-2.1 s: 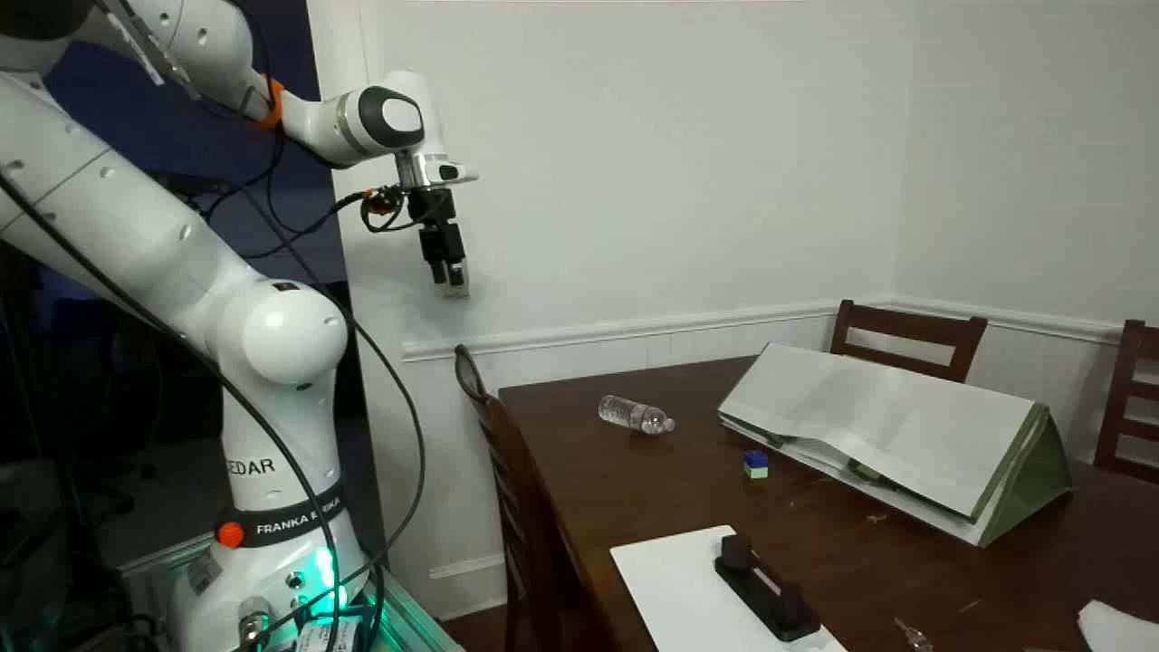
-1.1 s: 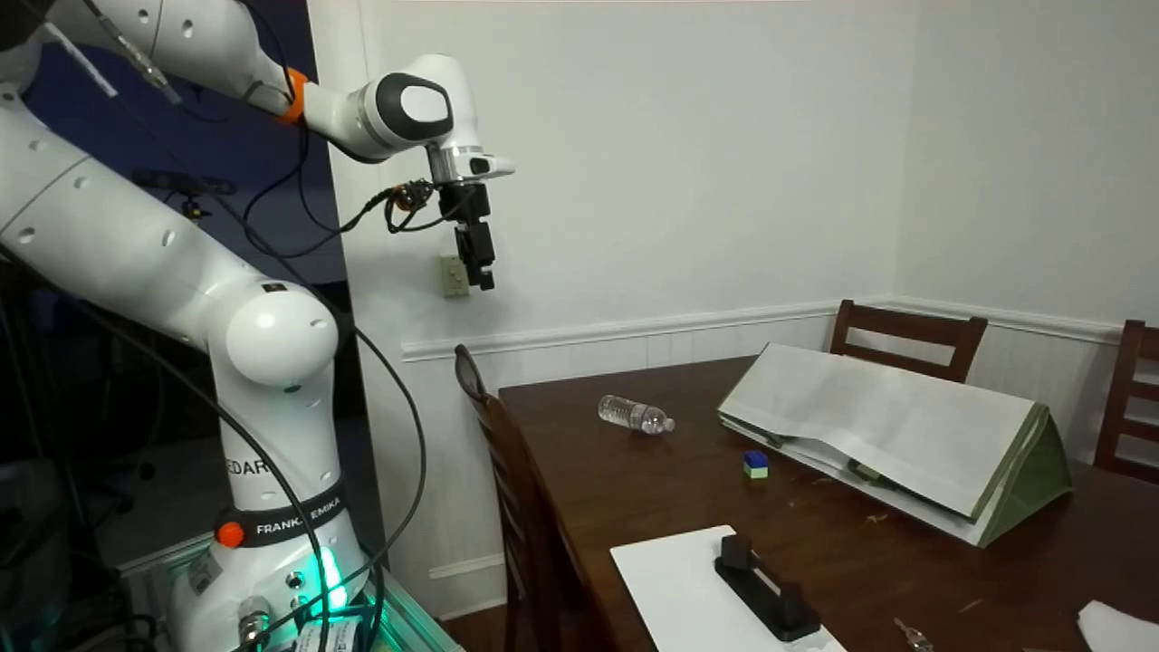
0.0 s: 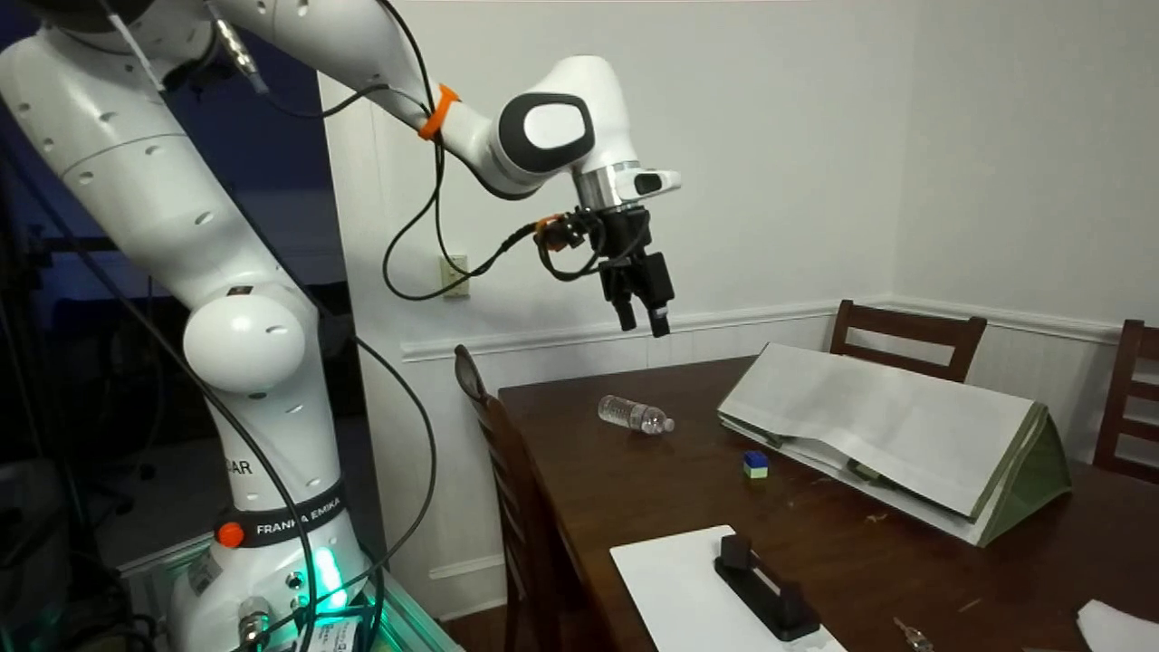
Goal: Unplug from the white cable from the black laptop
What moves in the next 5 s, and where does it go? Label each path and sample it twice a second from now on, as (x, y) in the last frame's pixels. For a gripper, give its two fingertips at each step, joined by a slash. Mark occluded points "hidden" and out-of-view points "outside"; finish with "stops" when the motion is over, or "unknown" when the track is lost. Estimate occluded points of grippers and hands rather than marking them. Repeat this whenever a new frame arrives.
gripper: (661, 336)/(632, 330) (738, 345)/(702, 339) (740, 345)/(704, 338) (740, 345)/(704, 338) (744, 355)/(711, 344) (783, 419)/(757, 393) stops

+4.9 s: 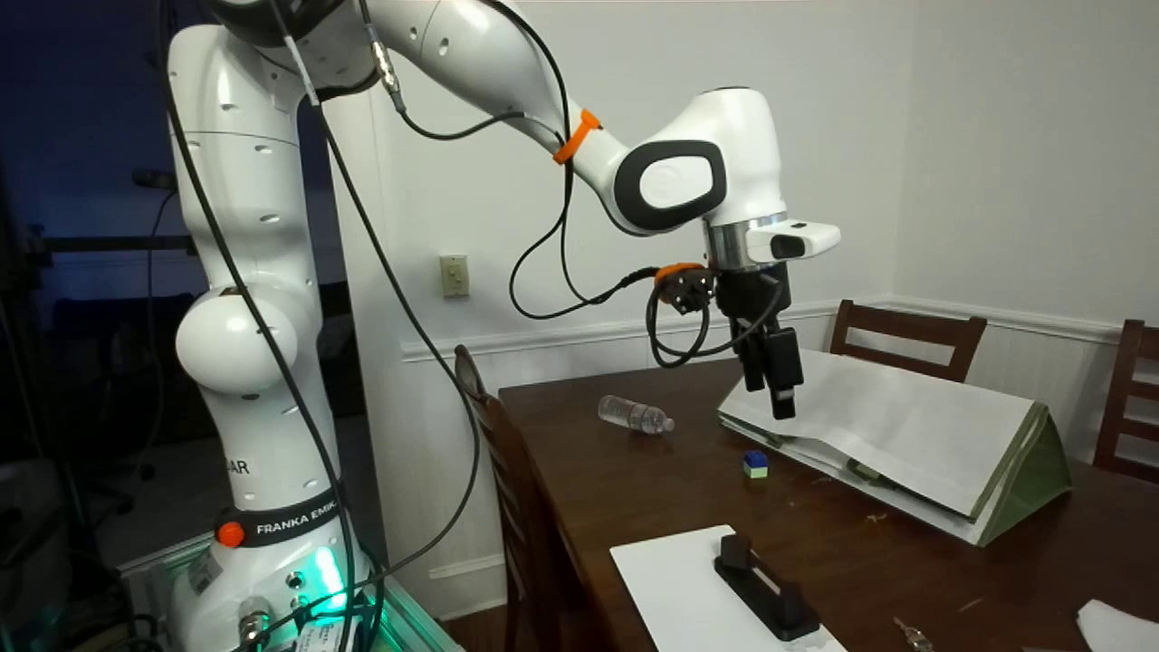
gripper: (783, 416)/(757, 391) (783, 418)/(757, 392) (839, 497)/(806, 451) (1017, 648)/(937, 566) outside/(1035, 634) outside/(1031, 638) outside outside outside outside outside

